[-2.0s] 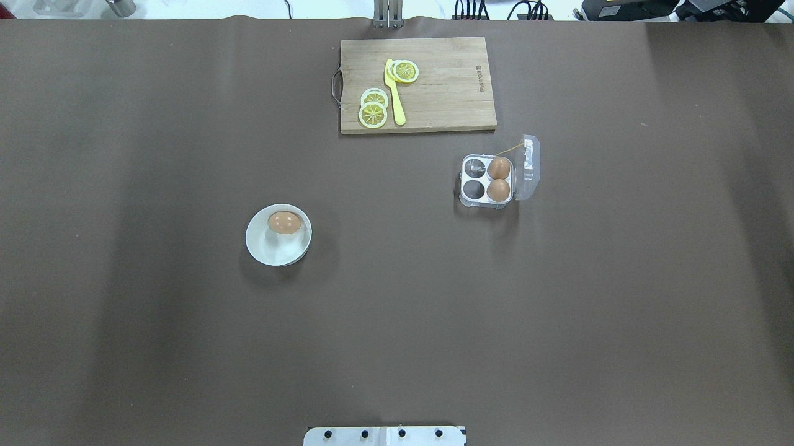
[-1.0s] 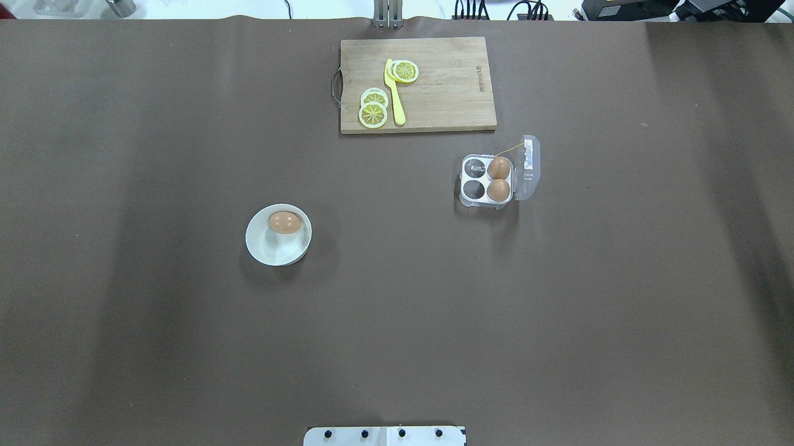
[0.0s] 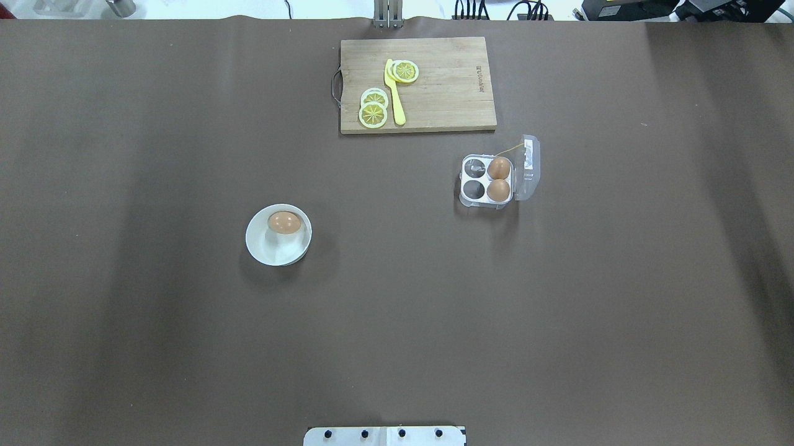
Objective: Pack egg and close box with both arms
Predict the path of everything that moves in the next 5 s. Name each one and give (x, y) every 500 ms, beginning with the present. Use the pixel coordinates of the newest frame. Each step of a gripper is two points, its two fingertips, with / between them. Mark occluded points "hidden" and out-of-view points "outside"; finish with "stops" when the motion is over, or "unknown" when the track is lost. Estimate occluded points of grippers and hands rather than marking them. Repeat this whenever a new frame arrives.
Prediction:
robot's left gripper: outside outside outside outside/(2, 134) (75, 142)/(121, 149) (158, 158)/(200, 168) (205, 169)/(246, 181) (244, 165)/(281, 179) (251, 174)/(286, 188) (257, 187)/(292, 202) (258, 196)/(291, 214)

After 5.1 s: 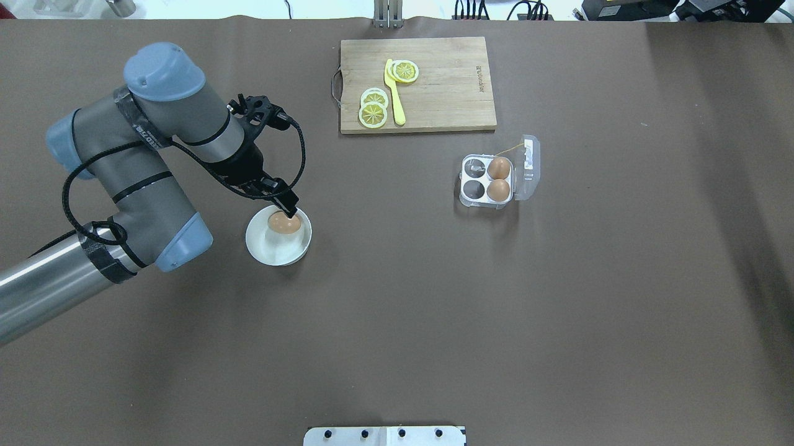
robot's left gripper: (258, 197)/(291, 215) (265, 203)/(295, 220) (270, 212)/(297, 229) (269, 215)/(297, 231) (271, 213)/(296, 229) (275, 216)/(293, 227) (273, 217)/(291, 228) (269, 217)/(288, 229) (271, 219)/(287, 229) stops

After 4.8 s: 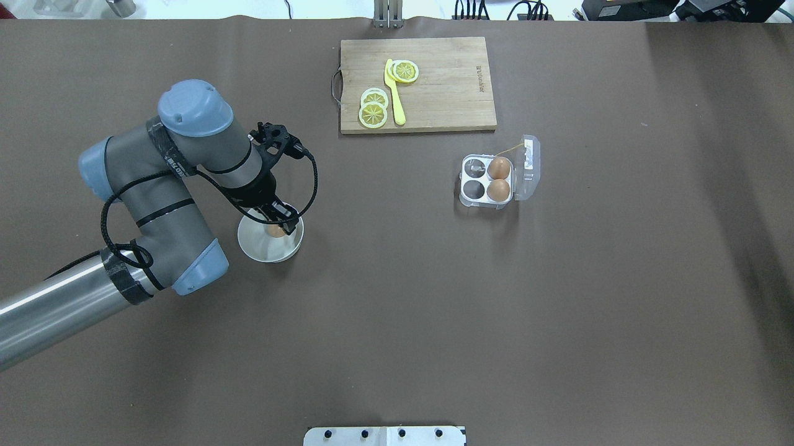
brown egg: (277, 225) (281, 226) (284, 221) (325, 203) (359, 189) (399, 182) (428, 190) (454, 193) (465, 178) (462, 175) (467, 185)
robot's left gripper: (276, 218)/(292, 229) (276, 220)/(293, 231) (280, 214)/(298, 225) (315, 197)/(335, 208) (360, 180)/(382, 190) (396, 168)/(416, 177) (421, 183)/(441, 193) (444, 184)/(464, 194) (458, 171)/(480, 179) (452, 167)/(474, 174) (460, 179)/(481, 186)

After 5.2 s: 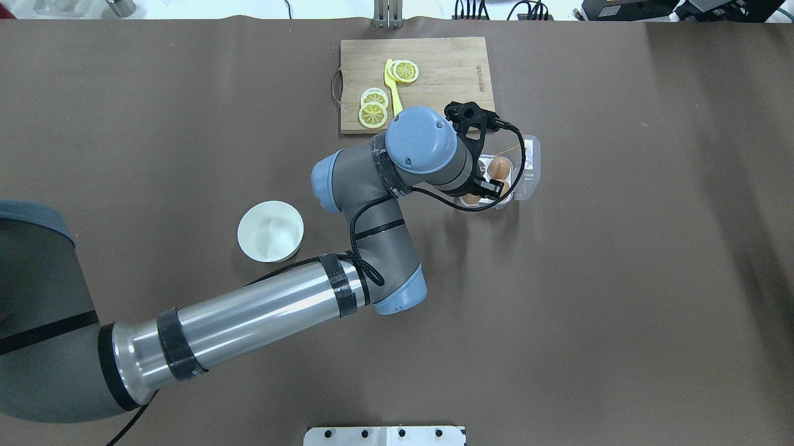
robot's left gripper: (462, 184)/(483, 192) (468, 188)/(489, 196) (473, 179)/(495, 187) (468, 167)/(490, 174) (459, 166)/(481, 173) (458, 170)/(479, 177) (461, 173)/(483, 180) (460, 172)/(486, 181) (455, 170)/(493, 181) (443, 164)/(489, 176) (397, 144)/(444, 157)

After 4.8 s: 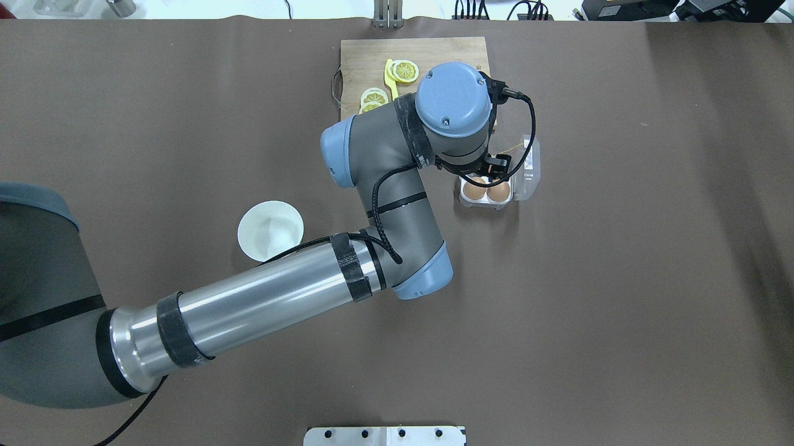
robot's left gripper: (419, 153)/(465, 165) (353, 128)/(400, 142) (251, 108)/(296, 126) (137, 91)/(180, 114) (32, 87)/(76, 112) outside/(13, 121) outside outside outside outside outside
robot's right gripper: outside outside outside outside (757, 137)/(765, 137) (708, 140)/(708, 140) (663, 148)/(663, 148) (629, 125)/(629, 125) (616, 113)/(616, 113) (593, 121)/(593, 121) (571, 151)/(571, 151)

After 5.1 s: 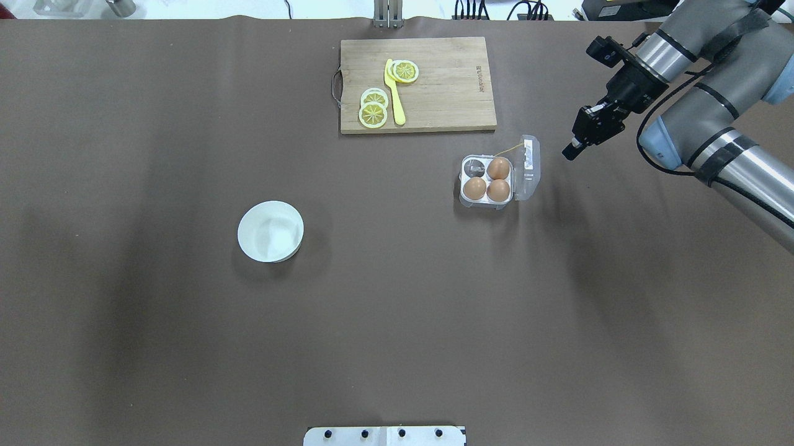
robot's right gripper: (569, 154)/(569, 154) (553, 164)/(553, 164) (542, 167)/(542, 167) (530, 160)/(530, 160) (515, 149)/(515, 149) (506, 142)/(506, 142) (522, 125)/(522, 125) (591, 101)/(591, 101) (711, 69)/(711, 69) outside outside

